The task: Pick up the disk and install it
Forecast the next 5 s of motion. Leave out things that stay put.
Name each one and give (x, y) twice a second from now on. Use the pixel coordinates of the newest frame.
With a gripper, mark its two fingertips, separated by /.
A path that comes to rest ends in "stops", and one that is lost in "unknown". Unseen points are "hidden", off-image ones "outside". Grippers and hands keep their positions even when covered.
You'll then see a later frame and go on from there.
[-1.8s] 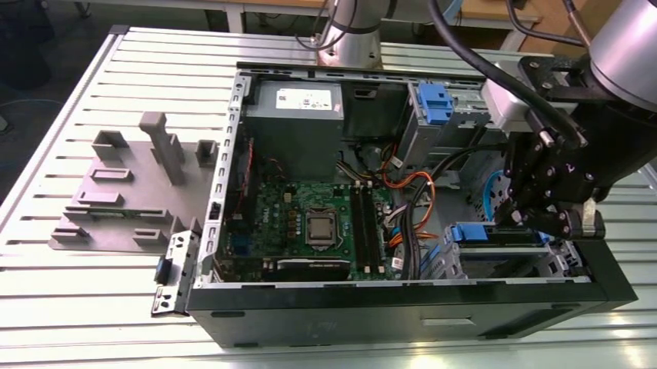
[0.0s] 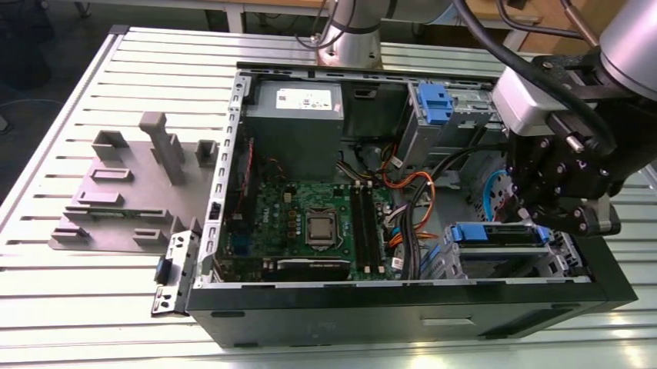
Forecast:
power cable with black connector: (502, 211) (504, 209) (506, 207) (508, 206) (510, 205) (512, 204) (514, 204) stops
gripper: (509, 217)/(510, 217) (514, 216)/(515, 217) (518, 216)/(519, 216) (522, 215)/(523, 216) (527, 215)/(527, 215) (530, 215)/(530, 215) (533, 214)/(534, 215) (535, 214)/(535, 214) (538, 213)/(538, 213) (540, 217)/(541, 217) (542, 217)/(542, 218)

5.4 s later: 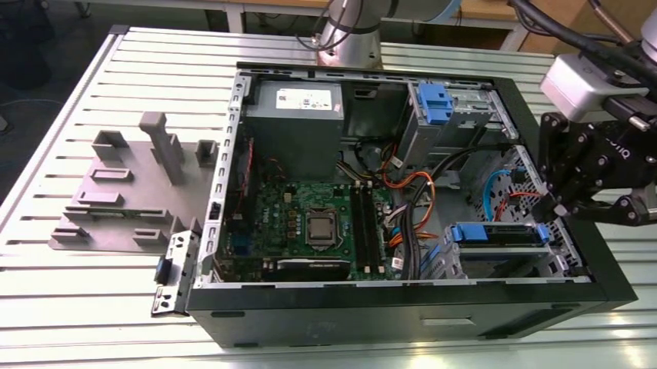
gripper: (543, 217)/(544, 217) (543, 214)/(543, 215) (542, 212)/(542, 212) (541, 208)/(544, 213) (540, 204)/(548, 215) (537, 201)/(552, 219) (537, 199)/(554, 219) (536, 194)/(553, 214) stops

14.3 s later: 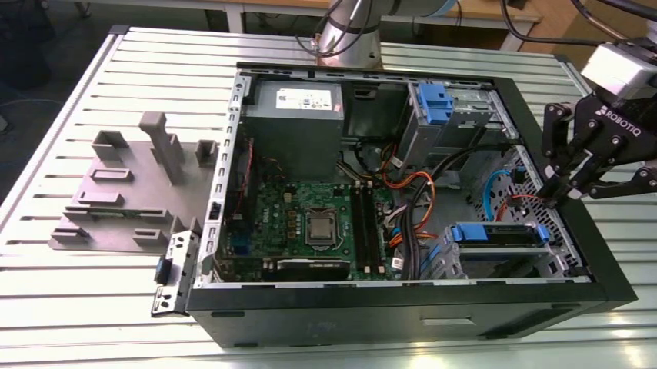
gripper: (547, 198)/(555, 206) (548, 199)/(554, 204) (548, 199)/(553, 204) (544, 199)/(549, 204) (538, 199)/(543, 204) (534, 199)/(538, 204) (533, 200)/(537, 204) (533, 200)/(537, 204) (531, 200)/(535, 205) (531, 202)/(535, 206) (532, 205)/(536, 210)

